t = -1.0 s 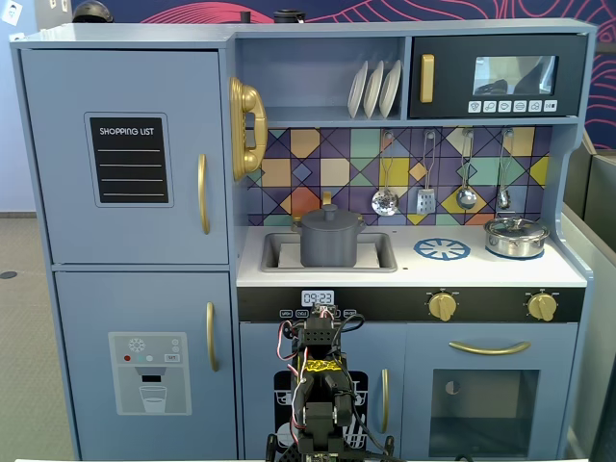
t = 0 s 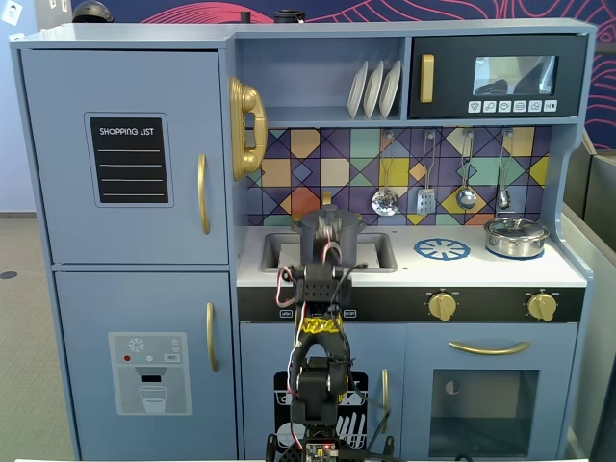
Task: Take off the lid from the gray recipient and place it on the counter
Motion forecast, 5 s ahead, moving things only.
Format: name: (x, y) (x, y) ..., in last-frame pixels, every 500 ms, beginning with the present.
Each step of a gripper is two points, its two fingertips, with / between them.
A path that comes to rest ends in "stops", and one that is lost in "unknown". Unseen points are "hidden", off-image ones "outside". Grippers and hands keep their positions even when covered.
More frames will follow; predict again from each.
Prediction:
gray pot lid: (329, 218) (329, 218) (329, 218) (329, 218) (329, 213) (329, 209) (343, 205) (381, 203) (430, 234) (433, 258) (432, 262)
black robot gripper: (324, 258)/(331, 258) (310, 216)/(331, 216) (317, 207)/(337, 208) (319, 209)/(336, 210) (321, 205)/(335, 206) (323, 201)/(334, 202) (339, 197)/(348, 197) (376, 195)/(386, 197) (424, 225)/(434, 228) (428, 248)/(438, 251) (427, 252)/(438, 256)

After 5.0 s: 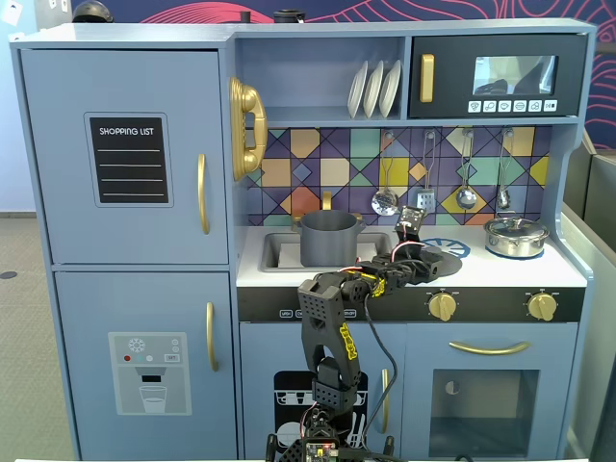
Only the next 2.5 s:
black robot gripper: (427, 252)/(438, 256) (426, 250)/(451, 260) (405, 226)/(427, 236) (337, 277)/(347, 279) (320, 323)/(326, 324) (317, 336)/(322, 336)

